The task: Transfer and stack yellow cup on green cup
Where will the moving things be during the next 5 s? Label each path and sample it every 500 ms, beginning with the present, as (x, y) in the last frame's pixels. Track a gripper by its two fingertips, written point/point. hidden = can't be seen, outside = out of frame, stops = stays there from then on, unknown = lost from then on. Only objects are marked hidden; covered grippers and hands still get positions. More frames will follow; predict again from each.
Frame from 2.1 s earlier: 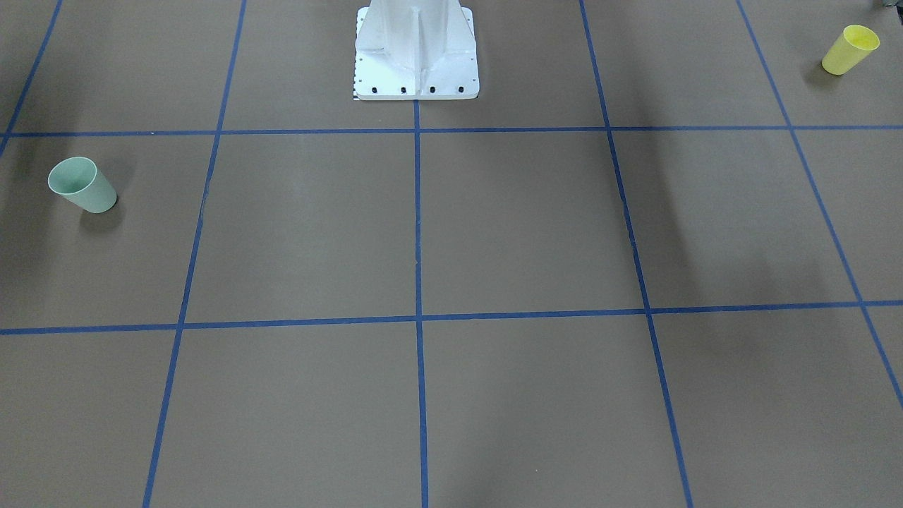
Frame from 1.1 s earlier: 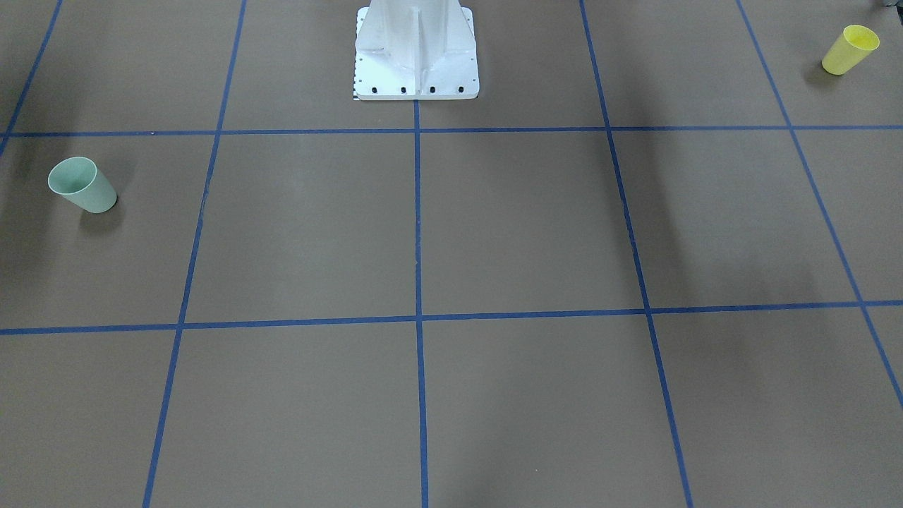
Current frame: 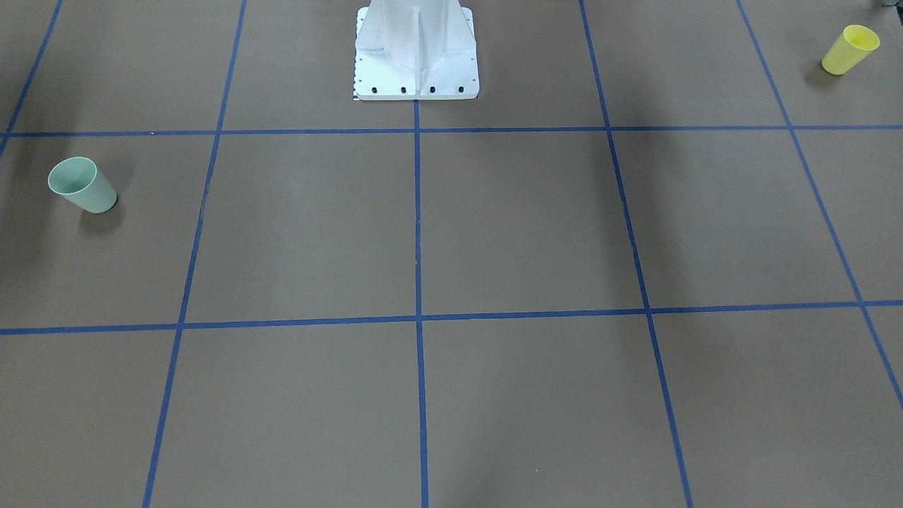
robot's left gripper: outside outside outside outside outside outside outside (879, 44)/outside (844, 48)/(884, 63) (835, 57)/(873, 72) (838, 59)/(874, 72)

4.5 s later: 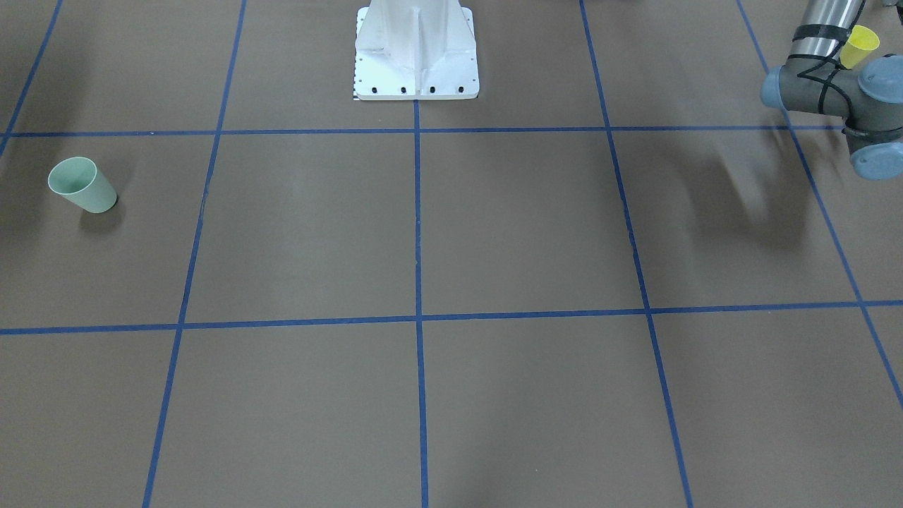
robot's left gripper: (835, 57)/(873, 72) (838, 59)/(874, 72) (833, 54)/(869, 63) (834, 47)/(870, 54) (834, 43)/(869, 48) (835, 42)/(868, 47) (843, 36)/(869, 41) (868, 9)/(894, 16) outside outside outside

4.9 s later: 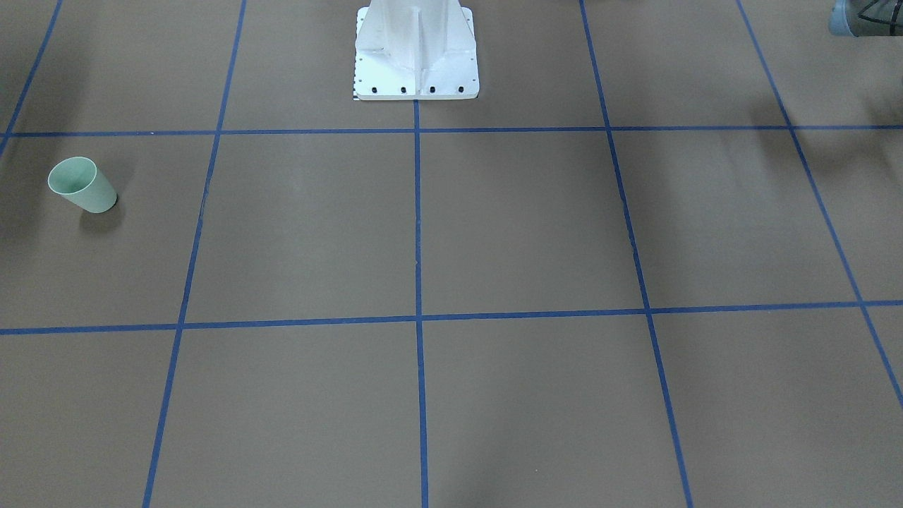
yellow cup: hidden hidden hidden hidden hidden hidden hidden (608, 138) (534, 134) (457, 136) (441, 141)
robot's left gripper: outside outside outside outside outside outside outside/(888, 147) (698, 179)/(674, 136) (512, 157)/(503, 116) (449, 163)/(442, 123) (436, 170)/(429, 131)
robot's right gripper: outside outside outside outside outside outside outside outside outside (162, 222)/(101, 247) (299, 181)/(242, 204)

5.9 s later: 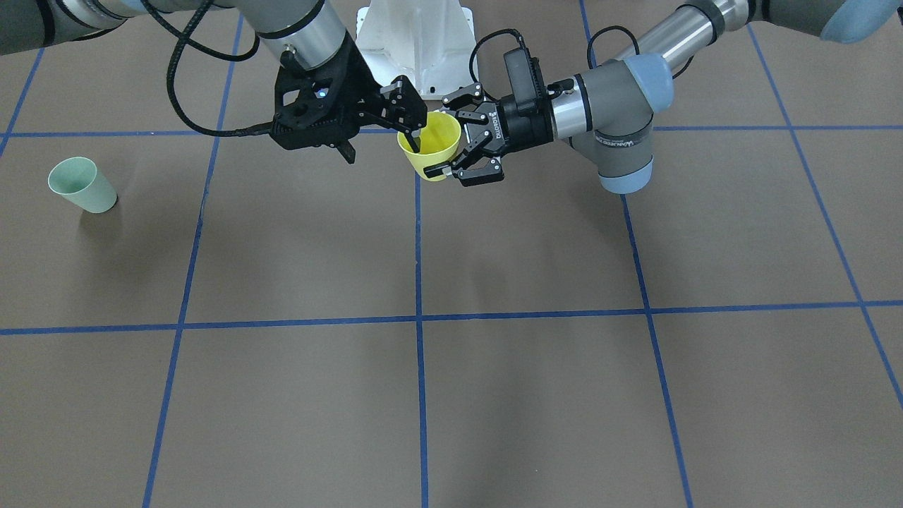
yellow cup: (430, 145) (430, 146) (430, 146) (430, 147) (428, 147) (427, 147) (416, 153) (380, 169) (339, 189) (228, 241) (165, 259)
robot's left gripper: (427, 170)/(420, 132) (427, 169)/(420, 131) (427, 171)/(420, 133) (428, 172)/(421, 134) (426, 170)/(419, 133) (426, 170)/(419, 131) (433, 176)/(424, 125) (436, 184)/(424, 133) (443, 197)/(427, 146) (466, 233)/(440, 185) (531, 297)/(491, 257)
robot's right gripper: (415, 149)/(355, 160) (428, 147)/(369, 156) (426, 149)/(371, 159) (427, 146)/(378, 158) (418, 149)/(397, 155) (409, 153)/(405, 155) (403, 158)/(400, 158) (377, 163)/(375, 163) (318, 193)/(315, 194) (209, 241)/(205, 241) (141, 261)/(138, 261)

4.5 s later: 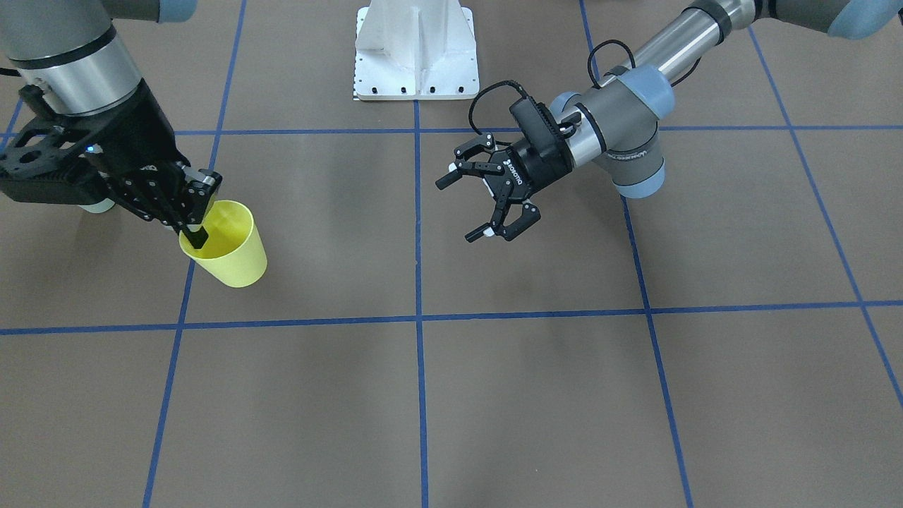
yellow cup: (226, 243) (164, 259) (91, 248) (18, 233) (12, 213) (8, 194) (8, 176) (24, 166) (40, 155) (53, 161) (65, 172)
robot's left gripper: (467, 235)/(441, 187) (533, 299)/(493, 259) (659, 345)/(607, 319) (781, 354)/(721, 331) outside/(863, 302) outside outside outside outside stops
robot's right gripper: (206, 242)/(203, 242) (139, 261)/(136, 261) (69, 257)/(65, 257) outside outside outside outside (5, 161)/(2, 161) (16, 158)/(14, 158) (19, 162)/(16, 162) (25, 163)/(12, 165)

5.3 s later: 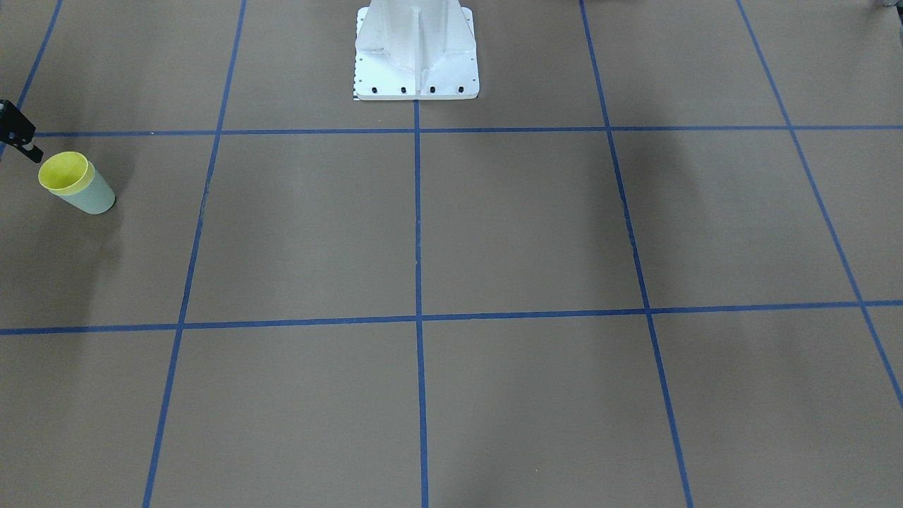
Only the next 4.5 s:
robot's left gripper: outside outside outside outside outside stops
robot's right gripper: (36, 161)/outside (17, 168)/outside outside outside outside outside outside stops

